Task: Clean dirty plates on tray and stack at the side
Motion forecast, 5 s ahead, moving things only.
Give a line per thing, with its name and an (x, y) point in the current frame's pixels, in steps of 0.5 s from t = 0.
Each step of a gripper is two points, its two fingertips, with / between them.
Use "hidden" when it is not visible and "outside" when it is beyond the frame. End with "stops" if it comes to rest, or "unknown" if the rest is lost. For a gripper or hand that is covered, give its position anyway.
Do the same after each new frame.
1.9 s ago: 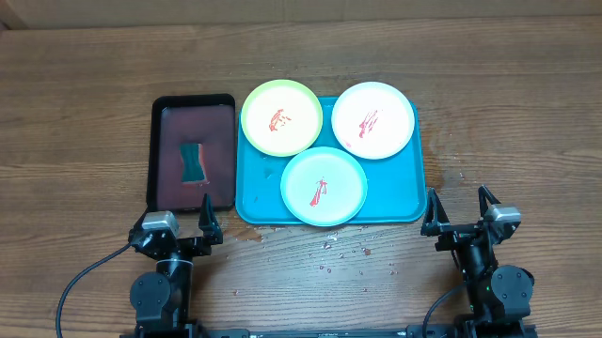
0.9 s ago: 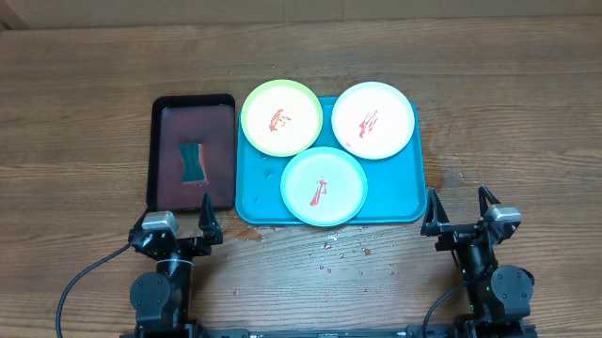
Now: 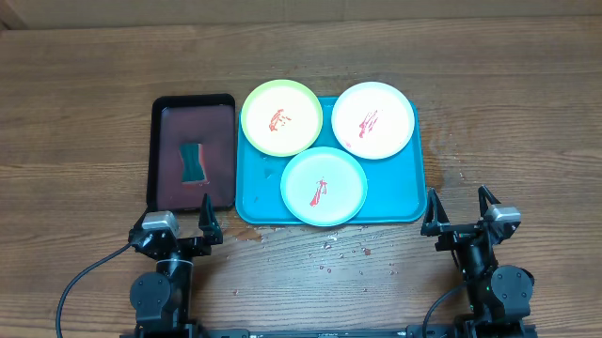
robot's left gripper: (157, 202)/(205, 196) (157, 202)/(205, 196) (157, 202)/(205, 196) (157, 202)/(205, 196) (155, 202)/(203, 196) (178, 197)/(223, 198) (186, 196)/(231, 202) (171, 159)/(220, 158) (168, 156)/(219, 158) (185, 160)/(234, 164) (191, 170)/(239, 168)

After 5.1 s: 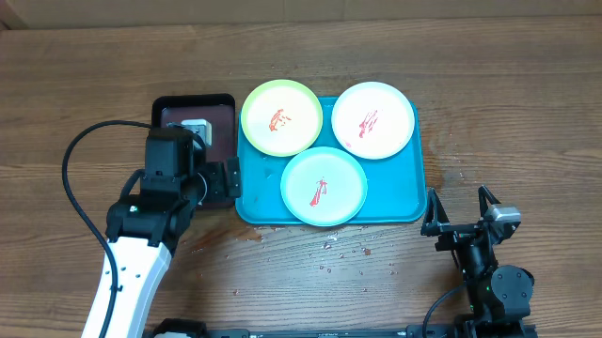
green and pink sponge: hidden (193, 162) (193, 162) (193, 162) (192, 160) (191, 154) (187, 147) (189, 154) (193, 156) (200, 154) (203, 155)
robot's left gripper: (187, 169)/(236, 166) (153, 171)/(200, 161) (168, 171)/(203, 163) (183, 172)/(209, 167) (192, 170)/(195, 169) (195, 169)/(195, 169) (186, 163)/(186, 163) (189, 169)/(189, 169) (194, 165)/(194, 165) (207, 163)/(207, 163) (208, 163)/(208, 163)

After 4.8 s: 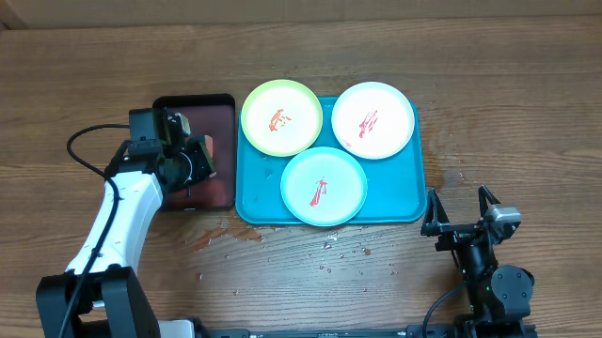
green and pink sponge: (203, 155) (203, 155) (203, 155) (204, 156) (204, 156) (204, 158) (222, 155) (259, 139) (281, 121) stops
robot's left gripper: (208, 164)/(208, 164) (208, 163)/(208, 163) (208, 163)/(208, 163) (208, 164)/(208, 164) (208, 165)/(208, 165) (208, 167)/(208, 166) (208, 158)/(208, 158) (266, 146)/(266, 146) (278, 124)/(278, 124) (283, 120)/(284, 120) (274, 127)/(274, 127)
robot's right gripper: (432, 191)/(480, 189) (432, 191)/(480, 189) (432, 191)/(480, 189) (432, 191)/(480, 189) (432, 191)/(480, 189) (432, 191)/(480, 189) (432, 191)/(480, 189) (432, 191)/(480, 189) (431, 192)/(479, 189) (405, 206)/(432, 196) (398, 214)/(419, 203)

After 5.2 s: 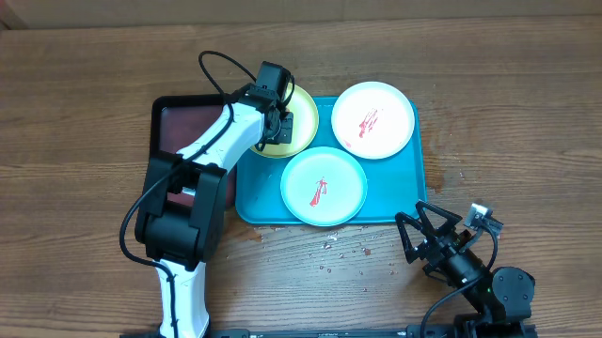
green and pink sponge: (282, 126) (281, 131) (284, 102) (267, 98) (270, 100) (273, 110) (274, 112) (277, 114) (280, 116) (282, 120) (282, 131)
robot's left gripper: (273, 132)/(273, 132) (274, 139)/(274, 139) (275, 107)/(275, 107) (261, 103)/(261, 103) (269, 111)/(269, 111) (274, 120)/(274, 120) (272, 123)/(272, 123) (274, 123)/(274, 123) (278, 126)/(278, 126) (275, 130)/(275, 130) (282, 141)/(282, 141)
robot's right gripper: (397, 214)/(418, 203) (396, 216)/(418, 203) (392, 195)/(421, 186) (344, 144)/(384, 135) (317, 128)/(339, 121) (308, 128)/(320, 126) (306, 126)/(321, 125) (310, 126)/(325, 126) (318, 127)/(318, 127) stops

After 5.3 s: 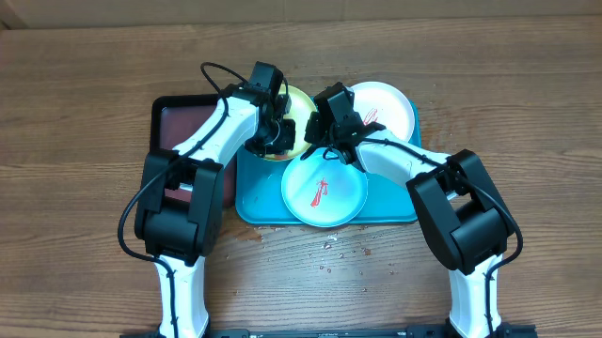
green and pink sponge: (281, 137) (276, 138) (263, 124) (285, 126) (280, 120) (266, 121) (268, 122) (274, 123) (276, 131) (272, 136) (267, 123)
robot's left gripper: (284, 150)/(284, 150) (264, 147)/(264, 147) (252, 131)/(252, 131) (285, 132)/(285, 132) (278, 128)/(278, 128) (257, 126)/(257, 126) (278, 131)/(279, 131) (275, 123)/(275, 123) (273, 146)/(273, 146) (267, 150)/(267, 150) (254, 121)/(254, 121)

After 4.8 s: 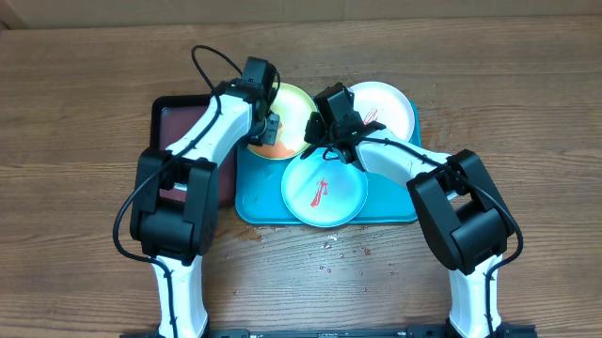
green and pink sponge: (267, 130) (266, 114) (269, 115) (273, 116) (274, 117) (271, 118) (274, 122) (286, 129) (265, 121) (269, 104) (275, 81)
robot's left gripper: (256, 133)/(256, 133) (252, 113)/(252, 113) (250, 125)/(250, 125) (269, 115)/(269, 115) (267, 129)/(267, 129) (260, 120)/(260, 120) (267, 129)/(267, 129) (276, 137)/(276, 137) (249, 133)/(249, 133) (277, 117)/(277, 117) (244, 88)/(244, 88)

